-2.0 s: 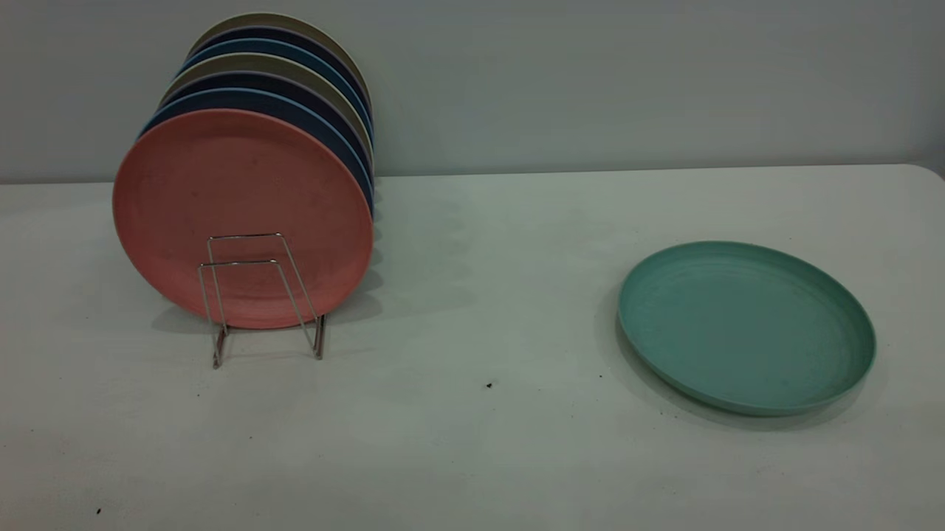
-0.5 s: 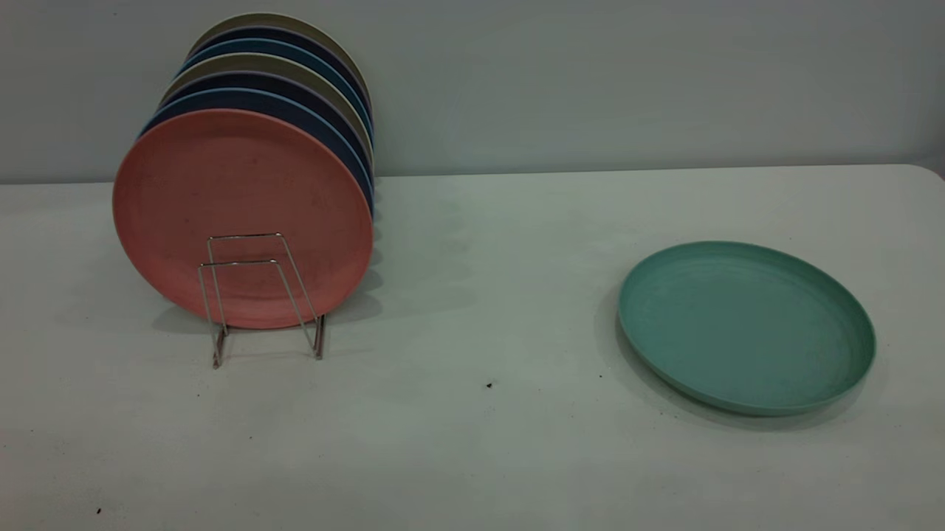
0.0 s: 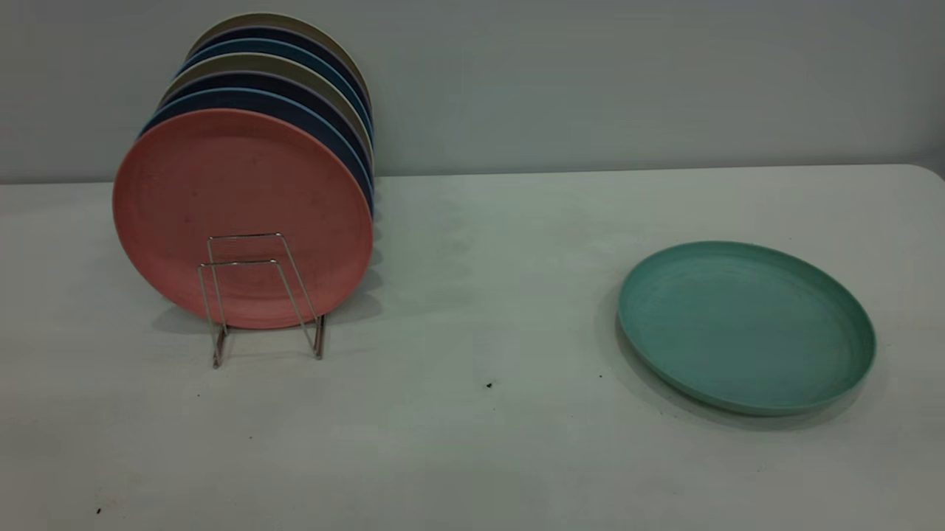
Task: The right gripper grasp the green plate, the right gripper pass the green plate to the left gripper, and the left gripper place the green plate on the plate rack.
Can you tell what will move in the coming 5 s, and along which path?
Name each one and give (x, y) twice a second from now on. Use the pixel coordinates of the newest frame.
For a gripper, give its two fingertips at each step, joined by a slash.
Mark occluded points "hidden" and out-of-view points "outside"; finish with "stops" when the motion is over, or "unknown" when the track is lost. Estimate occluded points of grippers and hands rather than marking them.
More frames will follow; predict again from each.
green plate: (747, 326) (747, 326) (747, 326) (747, 326) (746, 326) (726, 326) (706, 326) (664, 315) (610, 299) (557, 283) (506, 251)
robot's left gripper: outside outside (52, 96)/(116, 95) (311, 196)/(368, 201) (341, 231)/(397, 236) (341, 231)/(397, 236) (341, 231)/(397, 236) (367, 222)/(426, 212) (395, 251)/(453, 238) (449, 257)/(458, 255) (446, 254)/(455, 253)
robot's right gripper: outside outside (850, 254)/(914, 259) (878, 297)/(935, 316) (855, 317)/(903, 336) (818, 333)/(858, 354) (805, 342)/(815, 348) (734, 309)/(735, 310) (645, 283)/(645, 284) (641, 286)/(643, 287) (634, 214)/(660, 234)

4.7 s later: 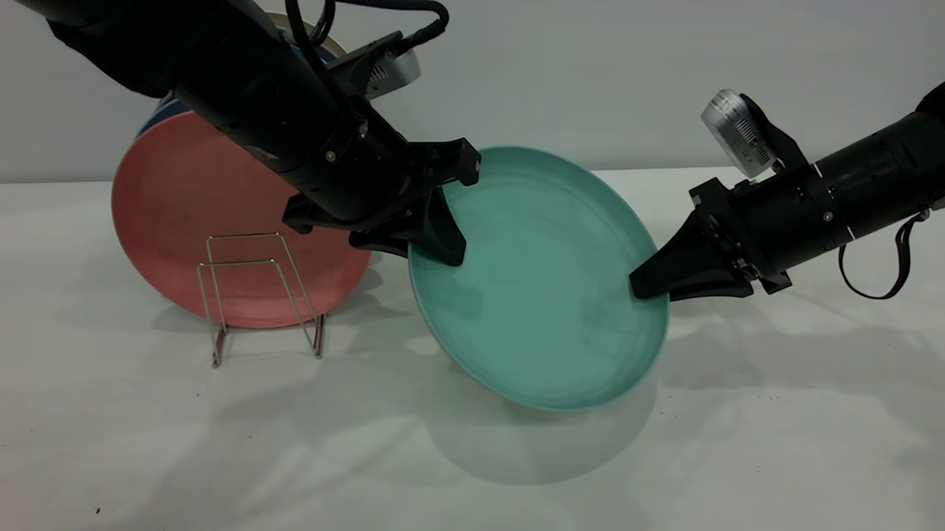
green plate: (537, 277) (489, 236) (428, 196) (328, 159) (229, 122) (165, 112) (162, 131) (183, 167) (190, 185) (211, 231) (220, 249)
robot's left gripper: (450, 256)/(459, 254) (446, 255)/(454, 254) (336, 100)/(342, 104) (175, 11)/(176, 20) outside outside/(136, 5) (138, 30)/(137, 40) (161, 76)/(160, 86) (169, 92)/(168, 102) (171, 84)/(168, 121) (153, 33)/(151, 80)
robot's right gripper: (639, 284)/(644, 288) (660, 131)/(693, 156) (778, 17)/(798, 45) outside outside outside outside outside stops

